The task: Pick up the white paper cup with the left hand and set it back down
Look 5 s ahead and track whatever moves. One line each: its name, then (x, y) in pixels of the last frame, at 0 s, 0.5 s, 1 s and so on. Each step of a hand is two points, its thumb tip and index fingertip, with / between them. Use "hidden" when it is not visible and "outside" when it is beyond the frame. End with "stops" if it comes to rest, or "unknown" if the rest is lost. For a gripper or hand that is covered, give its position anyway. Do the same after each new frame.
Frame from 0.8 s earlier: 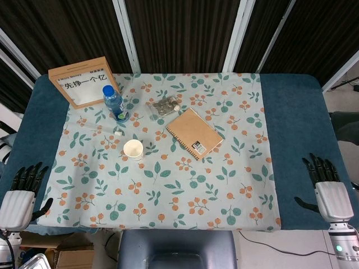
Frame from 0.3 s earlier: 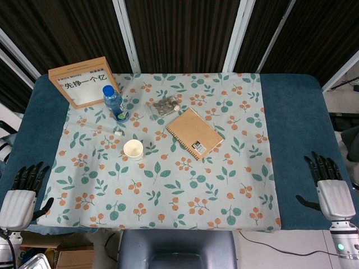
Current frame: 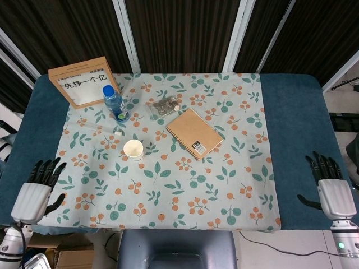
white paper cup: (134, 150) (134, 150) (134, 150) hidden hidden hidden hidden (138, 159) (134, 161) (131, 160) (131, 158)
left robot hand: (64, 194)/(66, 163) (106, 178)/(118, 149) (137, 166)/(153, 144) (141, 159)/(155, 139) (140, 157)/(151, 139) (139, 157)/(148, 142) (137, 161)/(146, 146) (133, 165)/(141, 149) (128, 166)/(133, 152) (124, 169)/(127, 147) (122, 169)/(129, 142)
right robot hand: (297, 195)/(306, 155) (299, 195)/(308, 156) (302, 196)/(311, 157) (304, 195)/(315, 156) (305, 194)/(316, 154) (305, 192)/(316, 153) (305, 191)/(315, 153) (301, 192)/(310, 153) (299, 192)/(308, 154) (302, 191)/(313, 153) (303, 191)/(314, 153)

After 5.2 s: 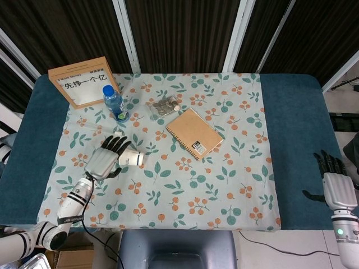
white paper cup: (131, 157) (131, 157) (131, 157) (130, 157) (129, 157) (130, 155) (137, 151) (134, 151) (131, 157) (132, 162) (132, 162)
left robot hand: (121, 168)/(131, 141) (130, 166)/(140, 143) (136, 165)/(149, 143) (137, 165)/(149, 145) (136, 165)/(148, 148) (136, 163)/(146, 147) (142, 158)/(149, 141) (138, 156)/(140, 139) (132, 161)/(133, 144) (130, 166)/(129, 139) (122, 167)/(123, 137)
right robot hand: (302, 191)/(314, 153) (304, 191)/(316, 152) (305, 191)/(316, 153) (305, 191)/(318, 153) (307, 191)/(321, 153) (309, 191)/(323, 153) (309, 191)/(323, 153) (305, 192)/(317, 154) stops

